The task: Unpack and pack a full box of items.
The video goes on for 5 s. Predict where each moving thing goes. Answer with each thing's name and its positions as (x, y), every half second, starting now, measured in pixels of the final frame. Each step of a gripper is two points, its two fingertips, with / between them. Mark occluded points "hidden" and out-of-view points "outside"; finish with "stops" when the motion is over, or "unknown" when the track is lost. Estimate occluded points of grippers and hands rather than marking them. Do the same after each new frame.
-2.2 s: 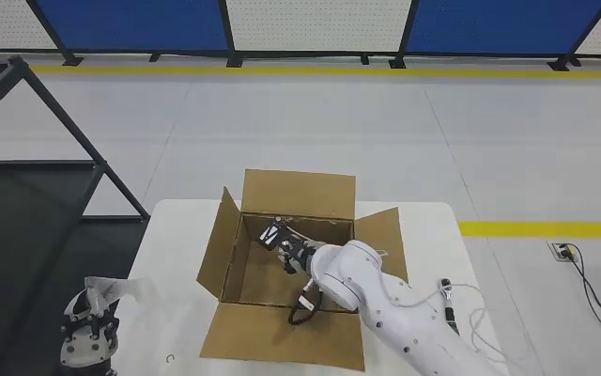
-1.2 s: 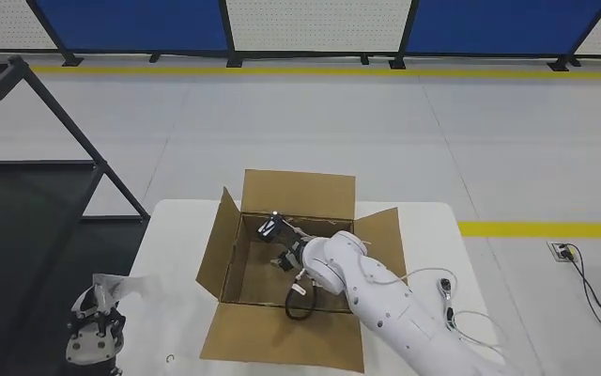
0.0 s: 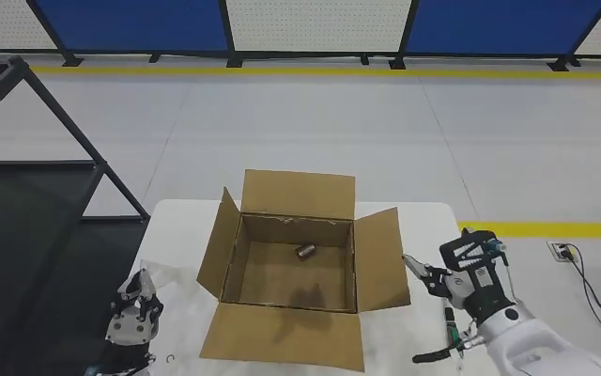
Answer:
green-handled ratchet wrench: (451, 319) (451, 319) (451, 319) (451, 319) (451, 315) (453, 307) (446, 298) (406, 285) (366, 272) (334, 261) hidden
strip of clear tape: (159, 275) (167, 273) (167, 280) (167, 282) (165, 284) (161, 284) (155, 285) (142, 290) (129, 296) (116, 301) (106, 304)
left gripper: (141, 270)/(145, 270) (150, 268)/(154, 268) (146, 275)/(149, 275) (143, 278)/(146, 278) (139, 279)/(143, 279) (134, 279)/(138, 279) (128, 281)/(131, 280) (114, 287)/(117, 287) (100, 294)/(103, 293) (85, 301)/(89, 299) (74, 304)/(78, 304)
right gripper: (403, 256)/(466, 231) (439, 317)/(496, 303) (426, 310)/(480, 303) (438, 313)/(463, 308) (446, 310)/(454, 307) (448, 301)/(456, 298) (442, 292)/(449, 288) (401, 281)/(408, 275) (360, 269)/(366, 263) (319, 261)/(325, 254) (286, 266)/(292, 259)

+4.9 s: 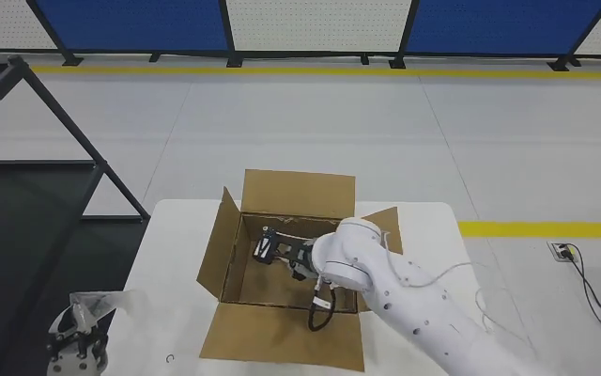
strip of clear tape: (106, 304) (107, 303) (110, 302) (127, 295) (148, 288) (150, 286) (129, 289) (116, 290) (104, 297) (95, 303) (95, 304)
left gripper: (74, 305)/(78, 304) (75, 304)/(79, 303) (78, 302)/(82, 302) (95, 295)/(99, 294) (118, 284)/(122, 284) (122, 282)/(125, 282) (99, 287)/(102, 286) (85, 289)/(88, 288) (72, 299)/(76, 297) (62, 306)/(66, 304) (63, 307)/(66, 305)
right gripper: (285, 265)/(291, 258) (288, 270)/(294, 263) (286, 272)/(300, 262) (276, 266)/(305, 248) (296, 267)/(331, 229) (363, 260)/(399, 224) (385, 252)/(413, 237) (354, 261)/(375, 243) (309, 269)/(332, 251) (270, 272)/(297, 252) (250, 259)/(285, 234)

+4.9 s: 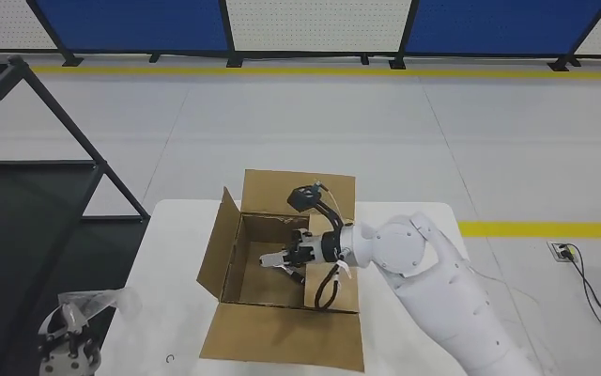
strip of clear tape: (96, 303) (99, 306) (105, 310) (102, 314) (109, 311) (122, 305) (132, 301) (138, 300) (154, 295) stops
left gripper: (64, 305)/(68, 304) (66, 310)/(70, 308) (71, 314)/(75, 312) (68, 318)/(72, 316) (76, 313)/(80, 311) (91, 305)/(95, 304) (102, 301)/(106, 300) (106, 300)/(110, 299) (121, 292)/(125, 292) stops
right gripper: (260, 261)/(294, 237) (224, 263)/(263, 232) (166, 276)/(202, 242) (126, 277)/(155, 251) (170, 256)/(194, 240) (216, 239)/(238, 230) (238, 225)/(260, 218) (258, 188)/(283, 188) (294, 176)/(315, 184) (345, 164)/(357, 183) (341, 168)/(354, 189)

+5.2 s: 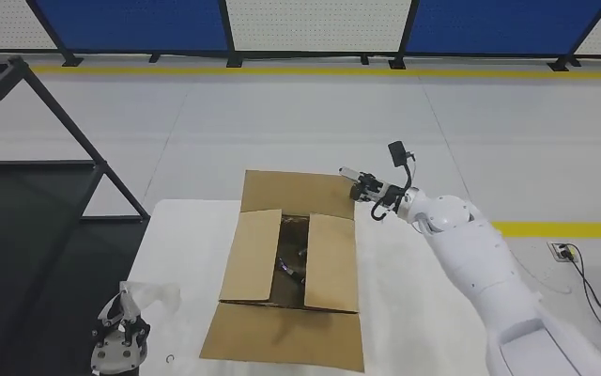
cardboard box: (289, 270) (289, 270) (289, 270) (284, 277) (279, 284) (273, 291) stops
green-handled ratchet wrench: (300, 279) (300, 279) (300, 279) (297, 281) (293, 284) stops
strip of clear tape: (150, 294) (150, 293) (159, 290) (161, 290) (162, 291) (164, 291) (167, 291) (172, 289) (159, 288) (140, 288) (158, 281)
left gripper: (121, 292)/(125, 291) (119, 291)/(123, 290) (129, 287)/(132, 287) (130, 287)/(134, 287) (132, 287)/(136, 287) (133, 288)/(137, 288) (137, 287)/(141, 287) (145, 284)/(149, 284) (134, 284)/(138, 284) (109, 286)/(113, 285) (127, 276)/(131, 276)
right gripper: (340, 170)/(352, 193) (347, 160)/(363, 182) (334, 172)/(351, 189) (331, 189)/(343, 197) (328, 206)/(335, 205) (325, 224)/(327, 212) (317, 240)/(327, 230) (325, 255)/(334, 243) (350, 276)/(350, 257) (361, 318)/(357, 301) (362, 374)/(357, 374)

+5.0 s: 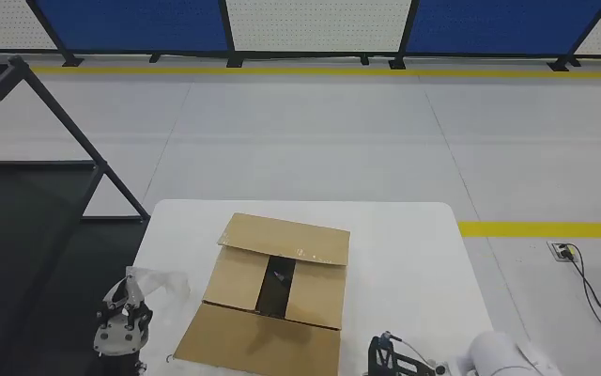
cardboard box: (273, 293) (273, 293) (273, 293) (273, 280) stops
strip of clear tape: (158, 281) (113, 289) (110, 290) (100, 296) (107, 297) (118, 296) (129, 295) (149, 276) (162, 250) (166, 232) (172, 226)
left gripper: (127, 276)/(131, 276) (79, 289)/(83, 287) (75, 291)/(79, 289) (65, 298)/(69, 297) (72, 298)/(76, 297) (85, 296)/(89, 295) (98, 293)/(101, 292) (116, 272)/(120, 272) (126, 242)/(131, 241) (125, 218)/(131, 217) (129, 206)/(134, 206)
right gripper: (362, 374)/(357, 374) (353, 374)/(347, 350) (335, 374)/(336, 368) (326, 374)/(318, 336) (318, 347)/(318, 308) (311, 311)/(322, 286) (303, 275)/(327, 264) (302, 282)/(323, 262) (316, 305)/(329, 271) (330, 304)/(339, 274) (332, 284)/(341, 267)

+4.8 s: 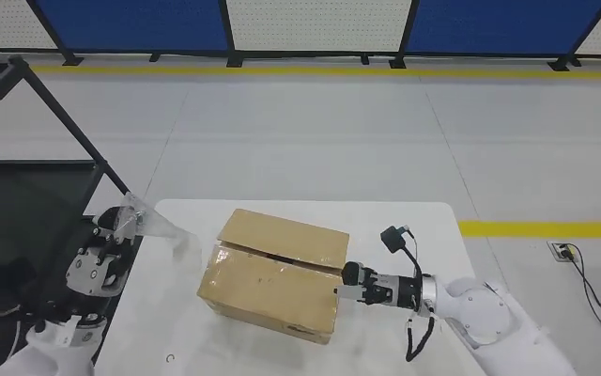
strip of clear tape: (166, 227) (181, 225) (215, 214) (252, 204) (276, 213) (270, 215) (275, 221) (285, 221) (291, 216) (297, 215) (302, 214)
left gripper: (122, 209)/(128, 208) (139, 203)/(145, 203) (175, 195)/(180, 195) (214, 185)/(220, 185) (240, 189)/(246, 189) (234, 189)/(240, 190) (225, 194)/(231, 195) (218, 201)/(231, 202) (211, 206)/(238, 209) (190, 213)/(216, 209) (171, 220)/(193, 208)
right gripper: (334, 290)/(345, 272) (330, 274)/(334, 260) (334, 259)/(324, 266) (316, 253)/(297, 272) (308, 242)/(286, 262) (299, 241)/(298, 245) (318, 230)/(323, 227) (334, 219)/(341, 215) (342, 210)/(349, 206) (330, 199)/(339, 194) (316, 190)/(327, 183)

